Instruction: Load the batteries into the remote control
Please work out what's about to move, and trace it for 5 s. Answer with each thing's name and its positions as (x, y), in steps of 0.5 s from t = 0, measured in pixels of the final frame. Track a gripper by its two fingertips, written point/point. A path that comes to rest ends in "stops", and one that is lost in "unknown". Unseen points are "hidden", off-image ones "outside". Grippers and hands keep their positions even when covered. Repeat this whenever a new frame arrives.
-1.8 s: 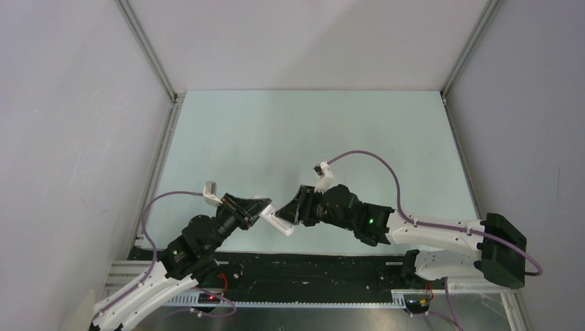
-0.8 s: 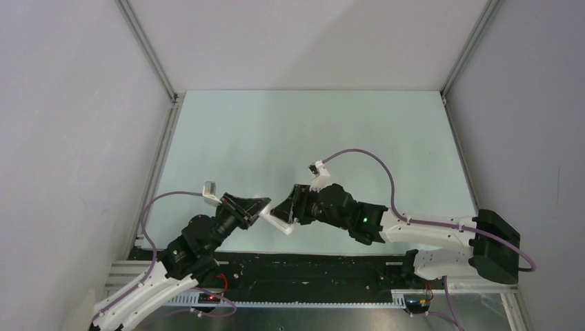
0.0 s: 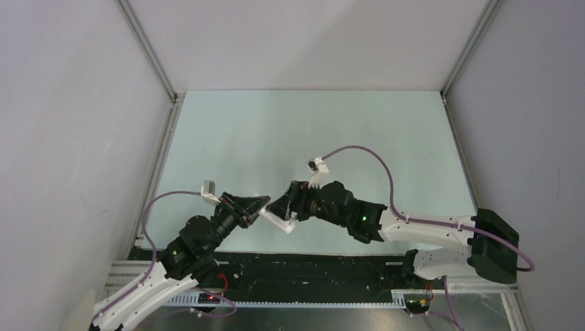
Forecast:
white remote control: (272, 214) (272, 213) (271, 213) (270, 212) (270, 211) (269, 211) (268, 211) (266, 208) stops
robot's left gripper: (268, 198)/(269, 196) (268, 198)/(269, 196) (267, 196)/(267, 194) (265, 194)/(265, 192) (265, 194)/(265, 192) (265, 196)/(265, 194) (263, 194)/(262, 192) (261, 192)/(260, 190) stops
robot's right gripper: (268, 206)/(282, 204) (278, 203)/(292, 200) (286, 215)/(299, 214) (284, 214)/(296, 214) (279, 212)/(289, 213) (276, 213)/(281, 213) (274, 212)/(279, 212) (272, 210)/(276, 210) (278, 207)/(287, 206) stops

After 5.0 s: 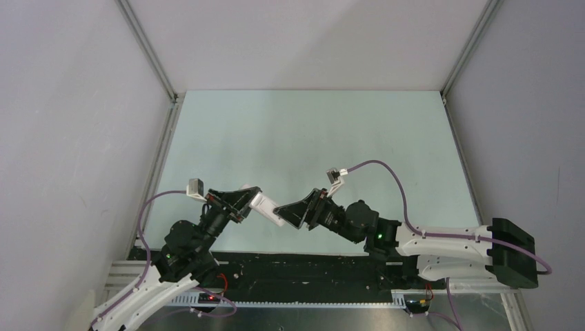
white battery cover: (273, 214) (275, 215) (276, 214) (277, 215) (278, 216) (279, 218) stops
robot's left gripper: (260, 189)/(258, 187) (261, 190)/(260, 188) (263, 191)/(262, 189) (263, 191)/(263, 189) (264, 191)/(263, 189) (267, 193)/(267, 192) stops

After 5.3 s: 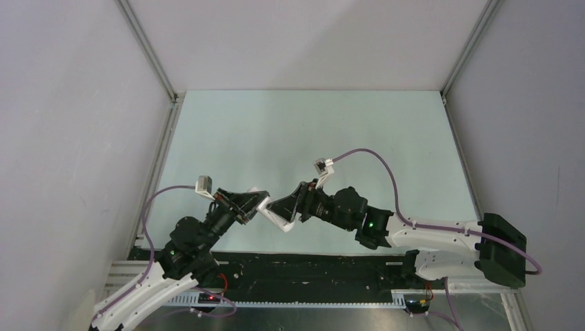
white remote control: (271, 209) (273, 211) (276, 214) (277, 215) stops
robot's left gripper: (268, 193)/(267, 191) (270, 194)/(269, 192) (273, 197)/(272, 196) (273, 198)/(273, 196) stops
robot's right gripper: (268, 204)/(279, 200) (269, 204)/(281, 200) (270, 206)/(283, 201) (277, 206)/(291, 200) (275, 208)/(292, 196) (279, 221)/(294, 208) (280, 226)/(291, 214) (281, 226)/(288, 219) (280, 230)/(289, 219) (281, 228)/(286, 222) (284, 227)/(289, 221)

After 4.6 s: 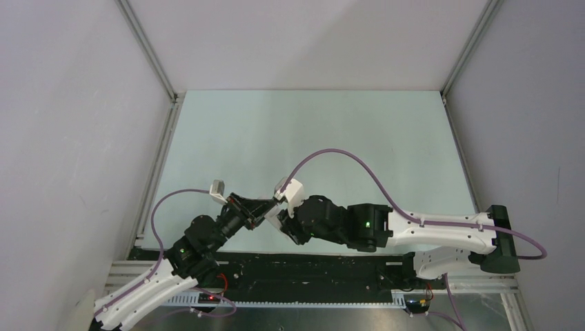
robot's right gripper: (281, 228)/(286, 222) (284, 226)/(289, 221) (285, 227)/(290, 220) (285, 229)/(290, 221) (282, 229)/(294, 211) (279, 229)/(291, 212) (280, 223)/(285, 216) (281, 221)/(286, 215) (283, 220)/(288, 214) (281, 214)/(285, 210) (277, 217)/(280, 214)

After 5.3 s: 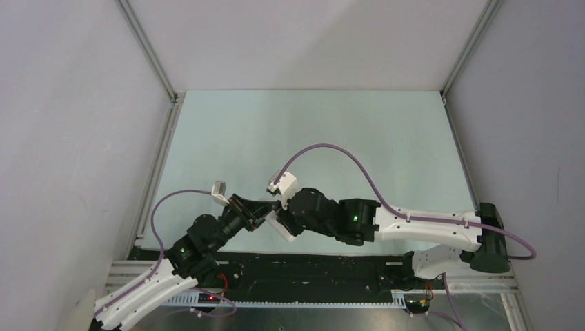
robot's right gripper: (278, 218)/(280, 215) (282, 221)/(284, 218) (281, 225)/(293, 211) (272, 227)/(288, 209) (275, 219)/(283, 211) (278, 213)/(282, 210) (280, 211)/(288, 204) (273, 219)/(285, 207) (275, 218)/(282, 211) stops

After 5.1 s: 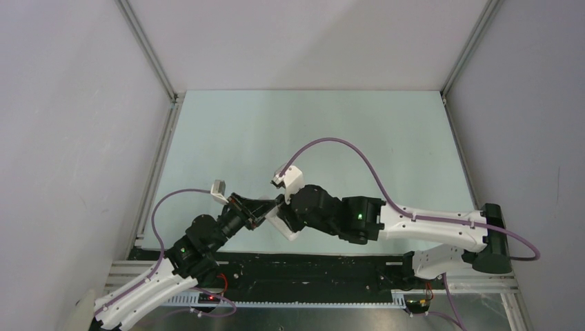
white remote control: (279, 218) (278, 218) (278, 219) (278, 219) (279, 219) (279, 219) (279, 219) (273, 214) (255, 202) (236, 205) (236, 208)
robot's left gripper: (277, 202)/(277, 200) (277, 202)/(277, 200) (277, 203)/(277, 201) (277, 204)/(277, 202) (277, 205)/(278, 203) (277, 204)/(278, 202) (277, 204)/(277, 202) (273, 199)/(274, 197) (251, 185)/(251, 184) (230, 186)/(229, 186) (230, 189)/(229, 188)
robot's right gripper: (278, 213)/(281, 210) (273, 223)/(284, 210) (278, 219)/(283, 213) (280, 215)/(282, 213) (281, 214)/(282, 213) (285, 213)/(286, 212) (286, 213)/(288, 211) (309, 206)/(321, 199) (298, 233)/(316, 220) (275, 238)/(291, 224) (279, 235)/(291, 225)

